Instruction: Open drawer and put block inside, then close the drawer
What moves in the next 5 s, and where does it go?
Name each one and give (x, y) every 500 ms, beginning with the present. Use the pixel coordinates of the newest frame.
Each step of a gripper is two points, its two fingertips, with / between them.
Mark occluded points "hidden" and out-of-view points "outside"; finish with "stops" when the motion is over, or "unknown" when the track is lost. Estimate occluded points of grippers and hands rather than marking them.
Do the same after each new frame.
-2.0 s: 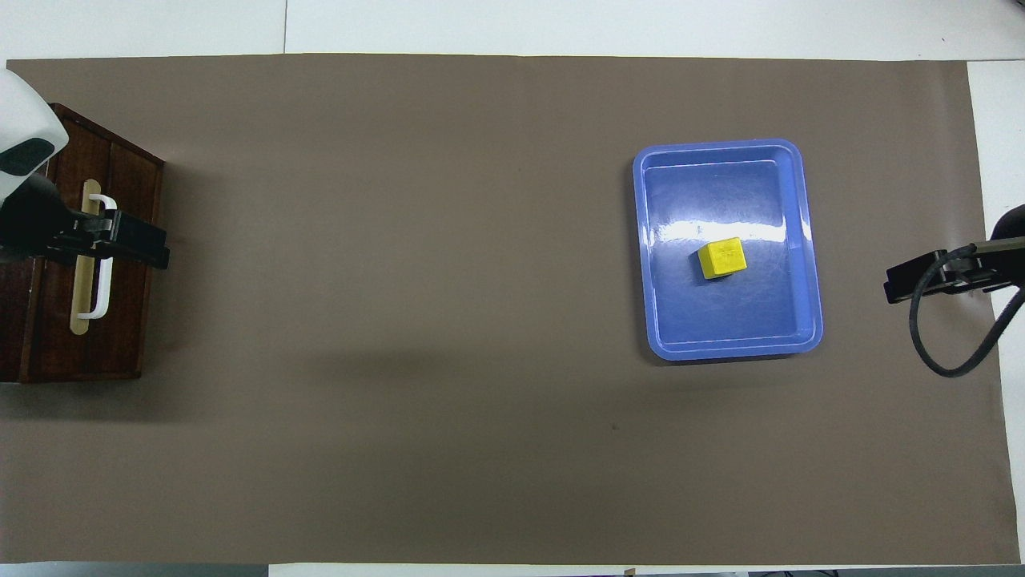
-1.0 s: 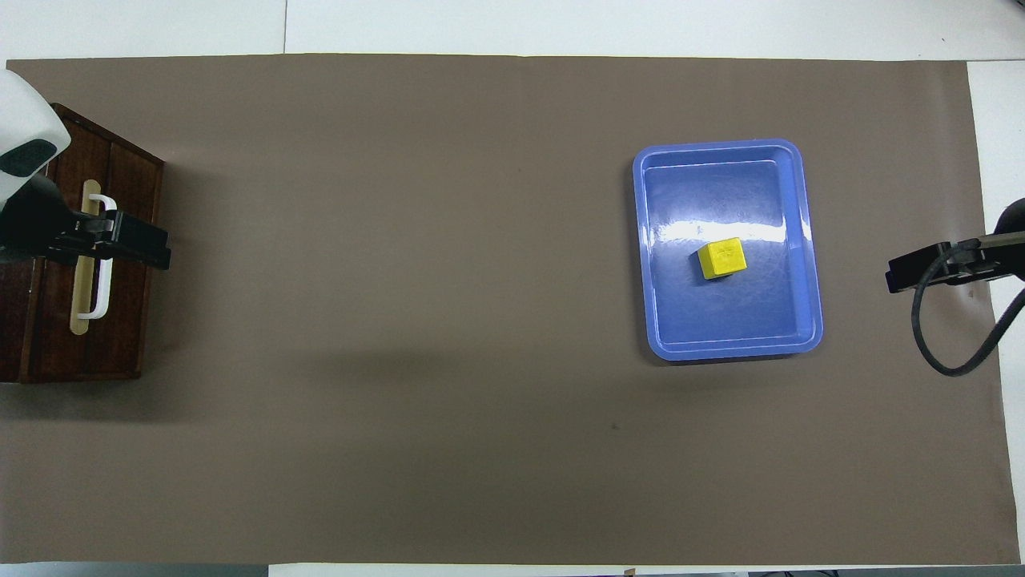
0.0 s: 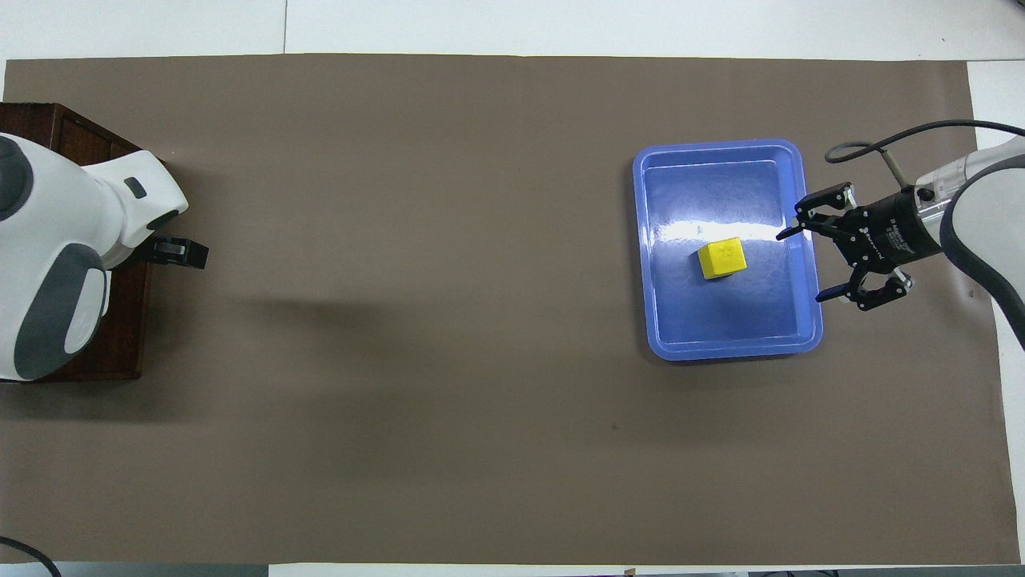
yellow block: (722, 258) (722, 258) (722, 258) (722, 258) (722, 258) (722, 258) (722, 258) (713, 244) (659, 221) (551, 227) (484, 241)
wooden drawer with white handle: (67, 253) (67, 253) (67, 253) (84, 253) (119, 254) (136, 256) stops
robot's left gripper: (186, 256)/(109, 243) (160, 242)/(87, 227) (170, 252)/(100, 237) (218, 248)/(150, 237) (299, 255)/(234, 247) (305, 256)/(238, 249) (288, 228)/(213, 239) (315, 229)/(254, 290) (307, 232)/(276, 307) (307, 217)/(309, 291) (391, 216)/(408, 281)
robot's right gripper: (818, 293)/(780, 237) (771, 295)/(749, 238) (750, 283)/(733, 227) (735, 286)/(719, 232) (735, 286)/(719, 233) (734, 286)/(719, 234) (726, 274)/(718, 242) (723, 258)/(714, 226) (665, 234)/(655, 199) (554, 246)/(546, 209) (483, 264)/(479, 226)

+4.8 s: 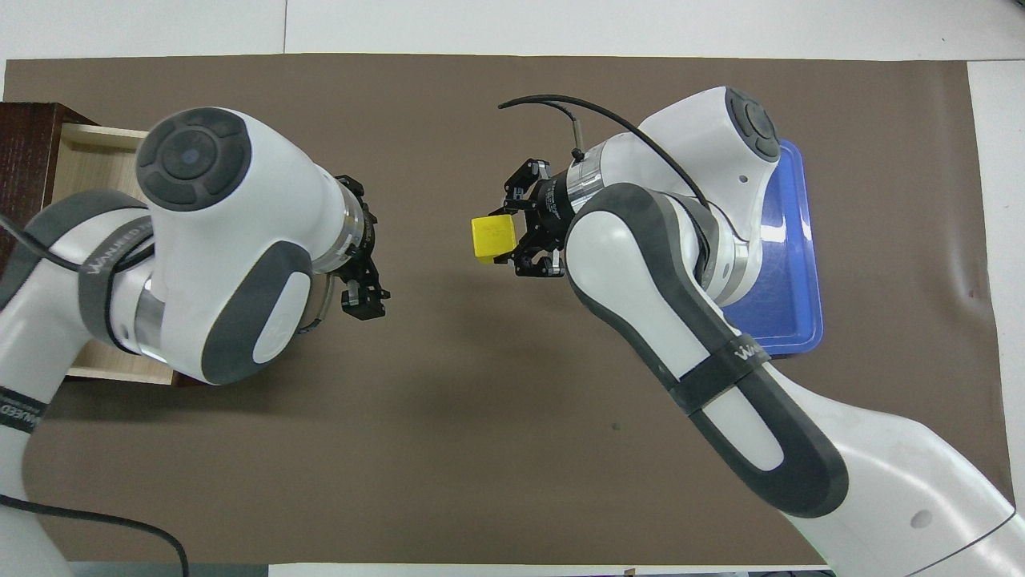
yellow block: (493, 237) (472, 245) (474, 242) (475, 242) (476, 242) (405, 242) (211, 229) (141, 244) (143, 267) (152, 272) (155, 274)
robot's left gripper: (365, 222)/(377, 291) (417, 213)/(437, 278) (449, 223)/(466, 288) (453, 228)/(464, 268) (454, 227)/(465, 267) (415, 235)/(420, 275) (178, 200)/(179, 247) (114, 219)/(110, 262) (131, 245)/(128, 284) (124, 228)/(119, 294) (227, 217)/(219, 285)
robot's right gripper: (501, 256)/(496, 219) (478, 265)/(474, 227) (476, 264)/(472, 225) (477, 266)/(473, 227) (479, 265)/(474, 226) (497, 263)/(492, 195) (553, 242)/(547, 173) (687, 248)/(649, 184) (838, 243)/(768, 216) (961, 231)/(874, 234) (1009, 261)/(922, 272)

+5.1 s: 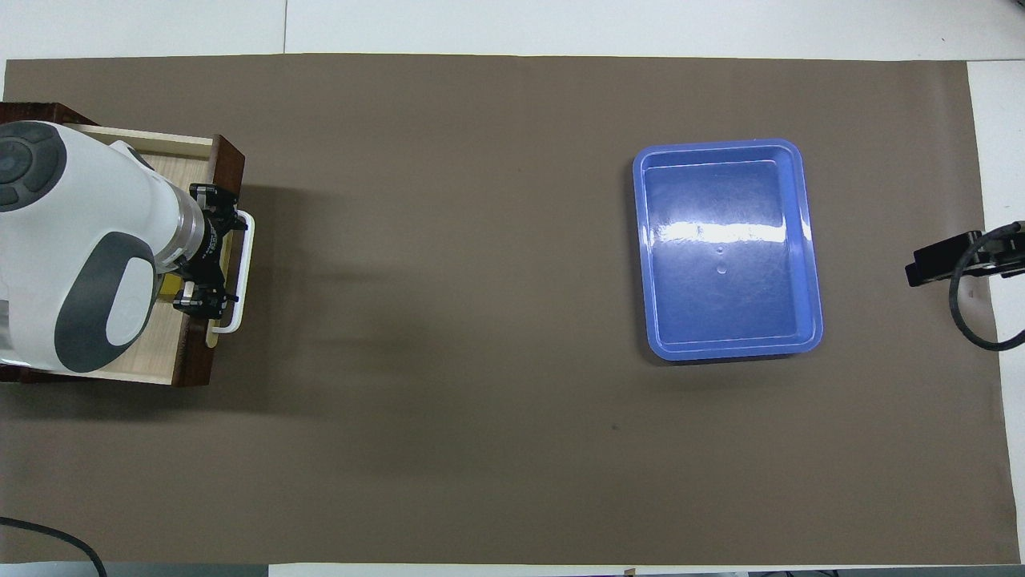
yellow block: (155, 274) (130, 272) (87, 268) hidden hidden hidden hidden hidden hidden hidden hidden
wooden drawer with white handle: (136, 256) (124, 253) (92, 252) (67, 253) stops
robot's left gripper: (237, 228)/(230, 294) (206, 225)/(197, 290) (141, 219)/(133, 285) (68, 221)/(61, 288) (113, 221)/(83, 287) (163, 262)/(90, 309) (195, 271)/(114, 289) (194, 278)/(112, 290) (184, 274)/(100, 284) (167, 273)/(83, 279) (164, 264)/(81, 270)

